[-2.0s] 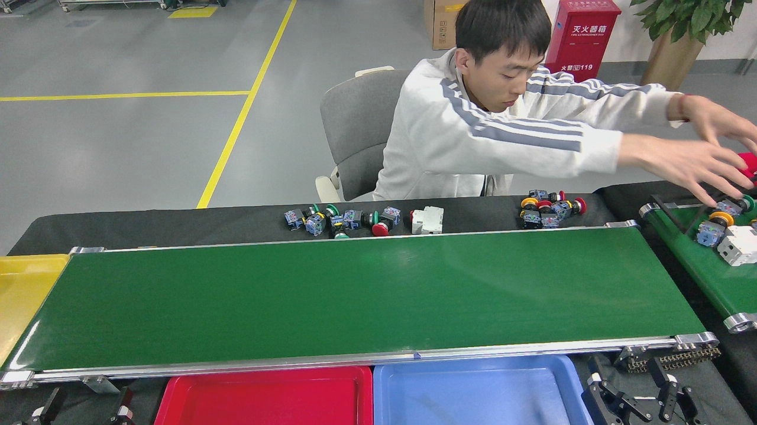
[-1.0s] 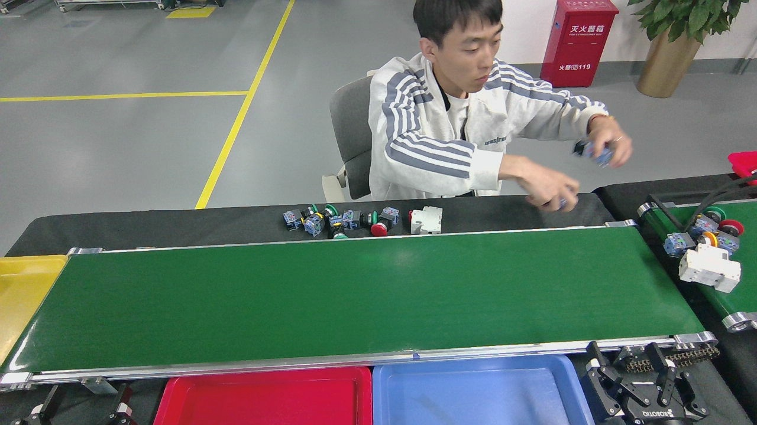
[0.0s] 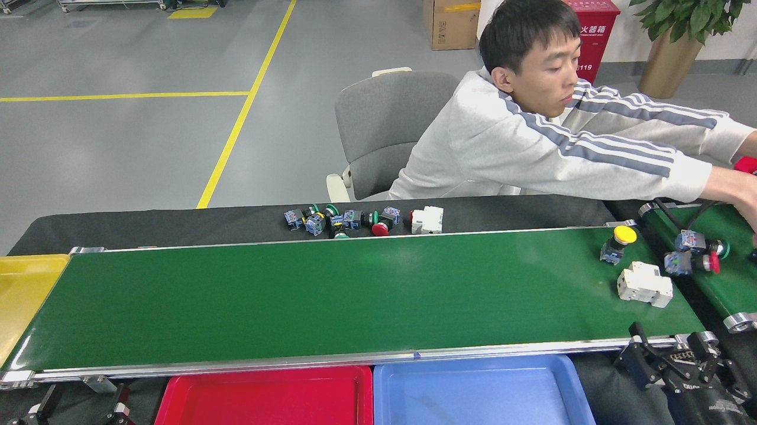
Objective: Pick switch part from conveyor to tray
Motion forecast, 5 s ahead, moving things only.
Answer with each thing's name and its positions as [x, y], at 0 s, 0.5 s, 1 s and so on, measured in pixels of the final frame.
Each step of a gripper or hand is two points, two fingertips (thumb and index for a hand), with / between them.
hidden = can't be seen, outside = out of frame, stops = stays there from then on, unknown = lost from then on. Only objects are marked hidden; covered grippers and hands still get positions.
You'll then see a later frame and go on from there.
white circuit breaker: [645, 286] [625, 288] [603, 289] [577, 289] [544, 275] [525, 259] [473, 379] [459, 417] stops
white circuit breaker with red lever: [427, 221] [427, 221] [427, 221] [427, 221] [427, 221] [427, 221] [424, 221] [437, 211] [529, 144] hidden [746, 238]
yellow push button: [617, 244] [598, 246] [576, 247] [551, 248] [525, 243] [500, 240] [475, 241] [456, 242] [434, 244] [411, 244] [391, 245]
red push button: [692, 262] [650, 272] [625, 275] [600, 275] [582, 257] [564, 263] [532, 265] [512, 267] [488, 268] [469, 268] [459, 264]
green push button: [701, 244] [672, 250] [658, 272] [631, 275] [609, 276] [583, 276] [558, 277] [539, 279] [515, 280] [491, 278] [467, 266]
red push button: hidden [752, 272] [736, 274] [705, 296] [699, 320] [670, 319] [643, 320] [622, 323] [596, 325] [571, 327] [546, 328]
yellow push button: hidden [744, 255] [720, 255] [665, 273] [647, 275] [619, 275] [591, 275] [570, 277] [547, 279] [525, 278] [511, 275]
red push button: hidden [755, 240] [738, 238] [707, 242] [654, 271] [625, 273] [600, 275] [583, 277] [560, 278] [539, 280] [526, 281]
red push button: hidden hidden [750, 250] [726, 253] [698, 249] [676, 288] [649, 290] [630, 293] [606, 295] [582, 297] [561, 297]
green push button: [302, 216] [302, 216] [302, 216] [308, 215] [670, 136] [751, 254] [722, 255] [678, 259] [642, 259] [619, 260] [599, 262]
green push button: [321, 220] [321, 220] [321, 220] [320, 211] [676, 141] hidden [743, 253] [728, 259] [690, 267] [649, 278] [628, 281]
green push button: [361, 220] [361, 220] [361, 220] [352, 204] hidden hidden [752, 262] [749, 261] [717, 270] [680, 285] [668, 288]
green push button: [338, 228] [338, 228] [338, 228] [347, 228] [344, 229] [342, 229] [340, 229] [381, 213] [494, 146] hidden [742, 254]
red push button: [386, 222] [386, 222] [386, 222] [375, 210] hidden hidden [743, 227] [732, 231] [713, 239] [697, 249] [660, 251]
hand on the left: [756, 218]/[756, 238] [515, 91]/[540, 104] [334, 199]/[328, 223] [323, 217]/[310, 226] [691, 131]/[686, 154] [756, 214]/[756, 233] [462, 194]/[451, 209] [395, 200]/[387, 214] [588, 170]/[585, 186] [707, 182]/[706, 201] [524, 102]/[517, 115]
hand on the right: outside [532, 109]/[548, 127] [359, 204]/[378, 223] [351, 200]/[363, 214] [715, 135]/[738, 152] outside [436, 172]/[447, 189] [419, 190]/[430, 208] [509, 138]/[520, 153] outside [558, 122]/[568, 135]
robot's right gripper: [689, 339]/[634, 331] [662, 312]/[608, 308] [624, 305]/[574, 303] [605, 302]/[557, 301] [555, 278]/[540, 278] [533, 271]/[532, 271] [492, 367]/[464, 401] [529, 339]/[480, 349] [530, 315]/[477, 313] [498, 285]/[449, 286] [466, 267]/[452, 268]

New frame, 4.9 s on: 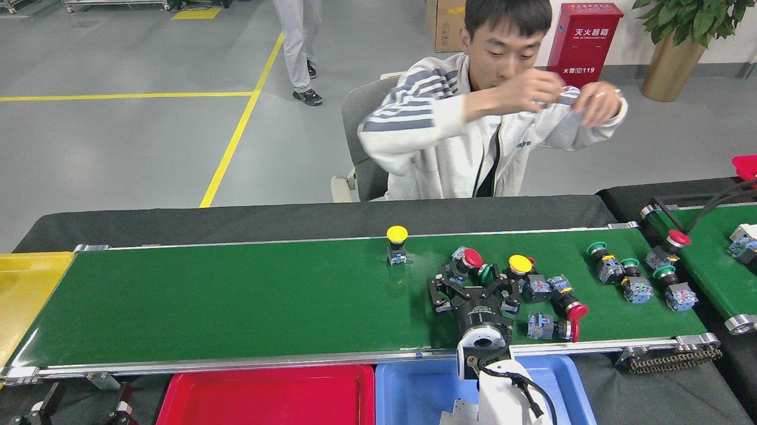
white circuit breaker with red lever: [750, 238] [730, 239] [702, 244] [666, 249] [640, 255] [618, 257] [595, 258] [572, 260] [556, 262] [536, 264] [517, 267]
yellow push button: [396, 244] [371, 246] [348, 247] [322, 249] [295, 251] [272, 253] [248, 254] [232, 254] [245, 331] [249, 415] [251, 411]
red push button: [464, 264] [437, 266] [313, 352] [304, 392] [307, 399] [306, 398] [305, 397] [304, 397] [305, 397] [312, 397] [314, 396]
green push button: [475, 270] [435, 253] [414, 254] [388, 256] [363, 257] [340, 259] [316, 260] [292, 262] [273, 262] [250, 264] [229, 266]
red push button: [552, 328] [523, 328] [498, 330] [468, 331] [439, 332] [413, 332] [384, 331] [334, 344] [290, 401] hidden hidden
yellow push button: [516, 274] [494, 277] [467, 278] [440, 280] [411, 281] [387, 282] [361, 282] [335, 284] [314, 286] [288, 289] [265, 290]
red push button: [532, 281] [503, 283] [482, 286] [455, 285] [427, 284] [402, 286] [378, 287] [352, 288] [333, 289] [308, 293] [285, 293]
red push button: [567, 297] [539, 298] [515, 299] [487, 300] [459, 300] [434, 301] [406, 294] [382, 296] [362, 299] [337, 302] [315, 303]
green push button: [604, 262] [579, 262] [557, 263] [530, 263] [503, 263] [481, 264] [457, 266] [433, 267] [414, 269] [392, 271] [371, 273]
green push button: [634, 281] [607, 281] [585, 282] [558, 282] [530, 281] [505, 282] [481, 283] [456, 284] [438, 287] [414, 290] [393, 291]
green push button: [674, 288] [647, 289] [624, 290] [598, 290] [570, 289] [544, 289] [520, 290] [495, 293] [477, 295] [453, 298] [431, 300]
green push button: [748, 253] [720, 258] [664, 276] [626, 279] [596, 279] [572, 280] [547, 280] [523, 281] [505, 284] [483, 287] [461, 289]
red push button: [667, 250] [635, 255] [613, 256] [587, 256] [559, 256] [535, 256] [511, 257] [487, 258] [470, 261] [447, 263] [426, 264]
hand on the left: [561, 85]/[554, 99] [392, 161]/[386, 172] [331, 173]/[328, 184] [292, 198]/[283, 209] [283, 204]/[274, 214] [280, 203]/[276, 211] [210, 209]/[204, 215] [209, 210]/[202, 215] [213, 209]/[206, 214] stops
hand on the right: [575, 109]/[585, 123] [500, 169]/[507, 180] [482, 191]/[498, 211] [474, 193]/[493, 214] [469, 192]/[491, 211] [466, 192]/[493, 210] [353, 199]/[365, 207] [334, 195]/[348, 204] [339, 194]/[354, 203] stops
robot's left gripper: [64, 386]/[126, 386] [65, 385]/[126, 385] [65, 382]/[126, 383] [123, 344]/[178, 352] [237, 271]/[282, 282] [239, 252]/[283, 259] [234, 254]/[264, 255] [240, 252]/[240, 252] [256, 326]/[258, 327] [233, 395]/outside [130, 374]/[188, 382]
robot's right gripper: [485, 266]/[451, 267] [441, 266]/[440, 266] [322, 335]/[278, 372] [377, 324]/[326, 345] [478, 345]/[423, 346] [446, 332]/[395, 340] [385, 314]/[380, 315] [350, 325]/[311, 346] [328, 336]/[278, 370] [504, 356]/[448, 358] [492, 319]/[440, 323]

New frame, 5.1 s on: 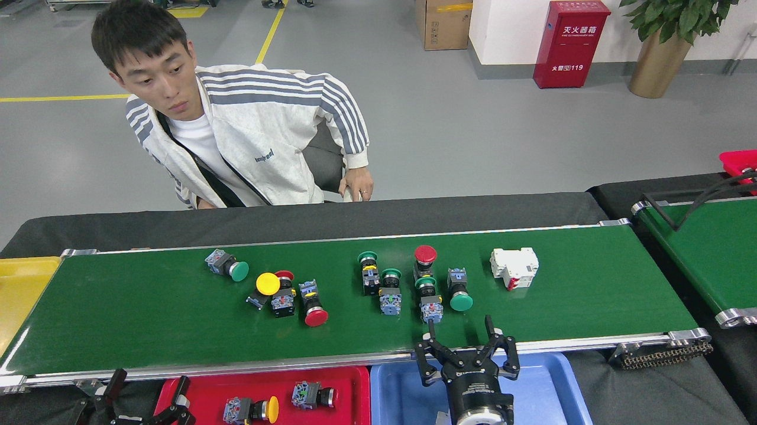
white circuit breaker with red lever: [515, 267] [491, 267] [467, 268] [442, 268] [413, 269] [390, 272] [371, 274] [350, 276] [327, 279] [302, 281] [279, 284]
yellow push button: [251, 410] [251, 408] [251, 407] [249, 407] [242, 409] [237, 413] stops
green push button: [227, 266] [205, 266] [182, 267] [158, 269] [127, 273] [110, 281] [135, 279] [224, 326] [254, 390] [267, 396] [267, 396]
yellow push button: [263, 290] [238, 290] [217, 289] [215, 272] [191, 273] [158, 285] [178, 276] [202, 275] [180, 279] [154, 281] [131, 284]
red push button: [283, 293] [259, 294] [235, 295] [221, 292] [187, 295] [164, 300] [158, 307] [229, 389] [241, 402] hidden hidden
red push button: [312, 303] [288, 303] [263, 305] [240, 306] [210, 310] [188, 318] [180, 336] [129, 338] [101, 340] [72, 342] [44, 345]
green push button: [369, 273] [346, 273] [322, 274] [296, 275] [267, 278] [244, 283] [223, 284] [215, 281] [192, 283] [165, 285] [143, 286]
green push button: [390, 292] [366, 292] [340, 293] [314, 294] [285, 297] [261, 302] [240, 304] [218, 307] [194, 309] [166, 312] [142, 314]
green push button: [428, 300] [404, 300] [401, 288] [367, 290] [302, 327] [275, 399] [275, 402] [277, 404] [278, 405] [285, 404] [285, 404]
green push button: [459, 289] [435, 289] [422, 286] [389, 283] [324, 321] [279, 410] [208, 421] hidden hidden [183, 414] [183, 414]
red push button: [423, 264] [400, 264] [377, 262] [352, 263] [323, 264] [299, 270] [279, 272] [256, 274] [233, 276] [206, 279] [182, 280]
hand on the left: [215, 208]/[208, 212] [215, 208]/[208, 212] [215, 208]/[208, 212] [214, 209]/[207, 214] [204, 213]/[197, 218] [202, 216]/[194, 220] [204, 214]/[197, 219] stops
robot's left gripper: [127, 369]/[186, 376] [135, 295]/[185, 295] [152, 279]/[199, 278] [149, 274]/[196, 269] [117, 275]/[158, 265] [101, 281]/[121, 275] [121, 272]/[125, 271] [223, 337]/[232, 341] [217, 376]/[261, 407] [58, 395]/[120, 395] [81, 370]/[136, 373]
robot's right gripper: [485, 319]/[434, 322] [448, 307]/[400, 315] [442, 288]/[395, 295] [391, 286]/[391, 286] [313, 327]/[270, 364] [306, 336]/[262, 379] [520, 291]/[468, 293] [591, 306]/[535, 299] [613, 307]/[556, 297] [610, 320]/[553, 312] [582, 329]/[527, 329]

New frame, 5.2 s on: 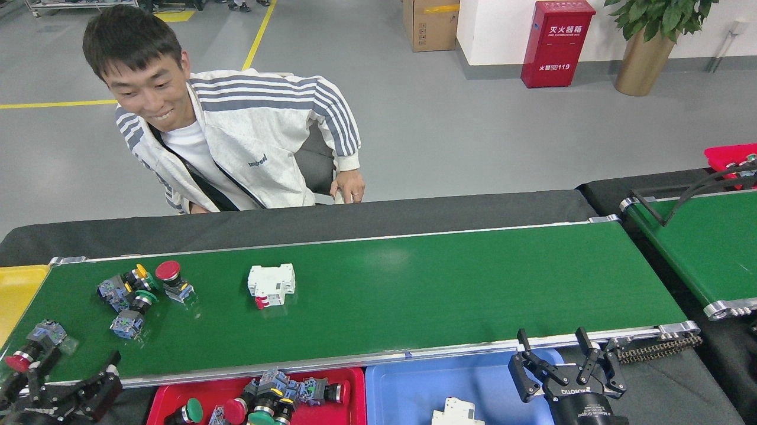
white circuit breaker with red lever: [271, 284] [246, 286] [223, 288] [199, 290] [176, 292] [151, 294] [123, 297] [105, 295] [98, 287] [266, 295] [398, 353]
yellow push button: [123, 284] [98, 285] [74, 287] [49, 289] [23, 296] [8, 300] [5, 299] stops
red push button: [34, 346] [11, 345] [0, 342] hidden hidden hidden hidden hidden hidden hidden hidden
green push button: [135, 287] [110, 288] [85, 291] [61, 295] [37, 297] [15, 307] [4, 318] stops
green push button: [134, 315] [108, 316] [118, 332] [176, 382] [206, 419] stops
red push button: [174, 281] [149, 284] [135, 280] [125, 273] [103, 273] [79, 276] [51, 280] [33, 283] [25, 288] stops
robot's left gripper: [56, 347]/[111, 350] [80, 322]/[125, 323] [112, 313]/[114, 313] [177, 395]/[218, 424] [73, 403]/[132, 405] [51, 363]/[112, 360] [61, 322]/[115, 319] [90, 307]/[112, 304] [95, 297]/[99, 297] [240, 294]/[244, 296] [402, 358]/[430, 397]
robot's right gripper: [577, 331]/[523, 333] [578, 330]/[523, 333] [577, 331]/[523, 334] [577, 331]/[523, 334] [577, 330]/[523, 334] [577, 330]/[523, 333] [577, 336]/[523, 339] [576, 336]/[522, 339] [576, 336]/[522, 340] [584, 334]/[530, 338] [597, 331]/[542, 334]

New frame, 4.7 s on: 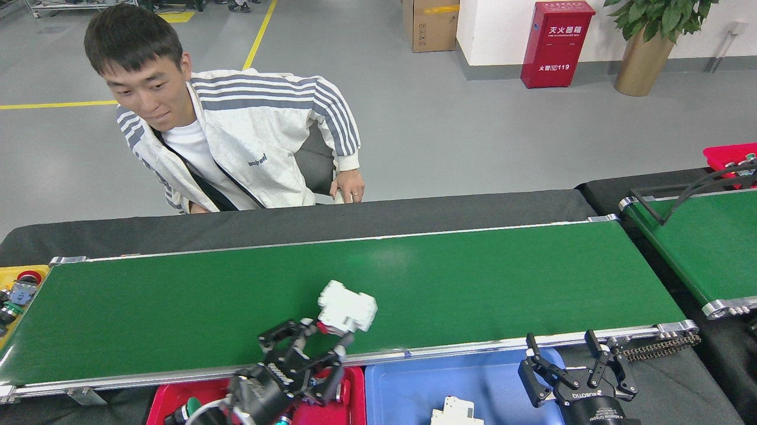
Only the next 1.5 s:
white circuit breaker with red lever: [345, 309] [428, 378] [411, 395] [415, 397]
red push button: [25, 289] [23, 290] [27, 288] [39, 281]
hand on the left: [208, 211]/[201, 216] [206, 212]/[199, 217] [209, 211]/[202, 216] [128, 165]/[118, 192]
robot's left gripper: [343, 323]/[346, 326] [399, 358]/[437, 404] [225, 346]/[275, 358] [93, 399]/[153, 392]

